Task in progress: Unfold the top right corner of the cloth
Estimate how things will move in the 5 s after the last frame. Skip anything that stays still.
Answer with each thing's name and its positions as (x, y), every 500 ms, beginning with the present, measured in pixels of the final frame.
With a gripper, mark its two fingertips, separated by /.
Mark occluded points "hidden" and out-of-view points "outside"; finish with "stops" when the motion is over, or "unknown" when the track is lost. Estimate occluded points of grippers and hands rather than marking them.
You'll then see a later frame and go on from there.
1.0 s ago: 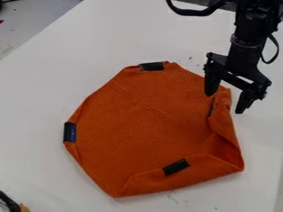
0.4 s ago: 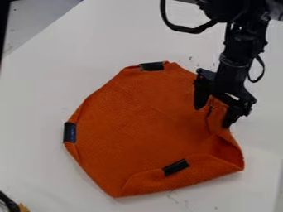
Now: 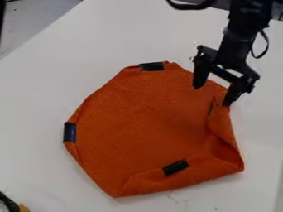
orange cloth: (155, 130) (155, 130) (155, 130) (155, 130) (155, 130) (155, 130) (155, 130) (164, 128) (172, 128) (176, 128) (177, 128)
black robot gripper: (196, 89)/(226, 105) (186, 91)/(214, 107) (183, 92)/(210, 108) (191, 95)/(217, 108) (196, 98)/(222, 112) (202, 103)/(220, 113) (211, 109)/(216, 111) (232, 101)/(236, 103) (235, 105)/(245, 109) (231, 105)/(256, 115) (245, 106)/(271, 113)

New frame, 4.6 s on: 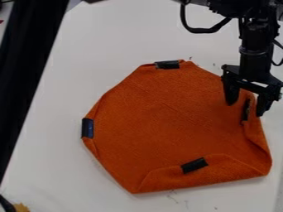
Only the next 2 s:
orange cloth: (176, 128) (177, 128) (180, 127) (185, 127) (188, 127)
black robot gripper: (230, 105)/(259, 116) (248, 107)/(274, 112) (256, 107)/(281, 112) (248, 106)/(276, 119) (243, 105)/(273, 123)

